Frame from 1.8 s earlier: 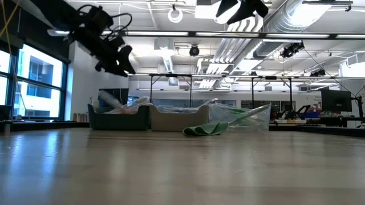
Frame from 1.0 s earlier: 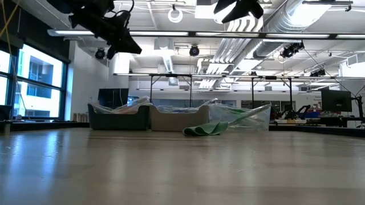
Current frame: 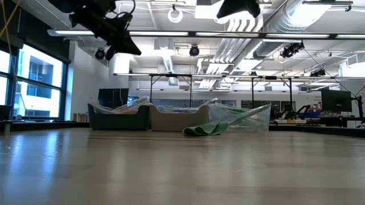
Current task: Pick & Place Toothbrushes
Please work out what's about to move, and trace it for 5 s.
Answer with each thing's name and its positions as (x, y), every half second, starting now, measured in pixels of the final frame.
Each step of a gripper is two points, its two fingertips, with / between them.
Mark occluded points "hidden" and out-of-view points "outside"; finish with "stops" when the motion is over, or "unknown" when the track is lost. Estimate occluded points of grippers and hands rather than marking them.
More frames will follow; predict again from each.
robot's left gripper: (140, 54)/(140, 54) (156, 36)/(156, 35) (166, 9)/(166, 9) outside outside outside outside stops
robot's right gripper: (217, 18)/(217, 19) (216, 15)/(216, 15) (208, 5)/(208, 5) (189, 4)/(189, 4) outside outside outside outside outside outside (304, 36)/(304, 37)

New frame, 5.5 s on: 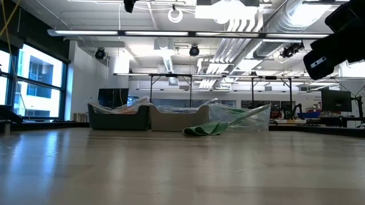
robot's left gripper: outside outside outside outside outside outside (77, 37)/(77, 37) (78, 48)/(78, 48) stops
robot's right gripper: (313, 48)/(312, 48) (305, 53)/(305, 53) stops

